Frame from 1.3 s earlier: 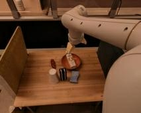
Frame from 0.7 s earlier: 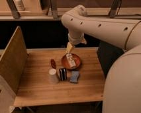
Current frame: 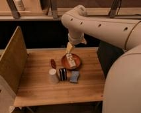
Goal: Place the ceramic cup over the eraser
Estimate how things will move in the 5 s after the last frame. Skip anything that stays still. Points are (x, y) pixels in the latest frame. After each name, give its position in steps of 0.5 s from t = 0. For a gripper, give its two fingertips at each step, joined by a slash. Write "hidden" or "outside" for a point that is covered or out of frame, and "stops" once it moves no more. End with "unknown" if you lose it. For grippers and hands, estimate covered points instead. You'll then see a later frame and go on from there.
robot's right gripper: (70, 53)/(83, 44) (70, 53)/(83, 44) (66, 55)/(80, 46) (60, 63)/(72, 53) (70, 67)/(75, 54) (69, 71)/(73, 58) (66, 74)/(66, 62) (61, 73)/(58, 62) (60, 73)/(56, 62) (59, 71)/(53, 61) (50, 74)/(42, 65)

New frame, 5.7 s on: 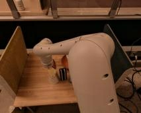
white ceramic cup: (54, 76) (54, 76) (54, 76) (53, 76) (53, 76) (50, 74) (45, 64) (46, 50) (56, 50) (66, 58) (68, 61)
robot's right gripper: (52, 78)/(45, 67) (53, 79)/(46, 68) (54, 79)/(47, 69) (55, 80)/(49, 70) (53, 77)/(50, 73) (49, 73)/(49, 72) (42, 63)/(41, 62) (43, 49)/(42, 49) (55, 46)/(55, 45) (65, 54)/(65, 53) (67, 57)/(66, 56)

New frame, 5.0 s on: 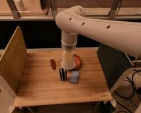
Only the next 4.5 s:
white ceramic cup: (68, 61) (63, 61) (63, 62) (63, 66) (63, 68) (64, 68) (63, 70) (64, 71) stops
robot's right gripper: (67, 57)/(66, 56) (62, 58)/(62, 57) (61, 60)/(61, 59) (61, 63)/(61, 62) (61, 65)/(61, 64) (62, 65)/(62, 64) (61, 67)/(61, 66) (62, 68)/(62, 67) (62, 69)/(62, 68) (63, 73)/(61, 65)

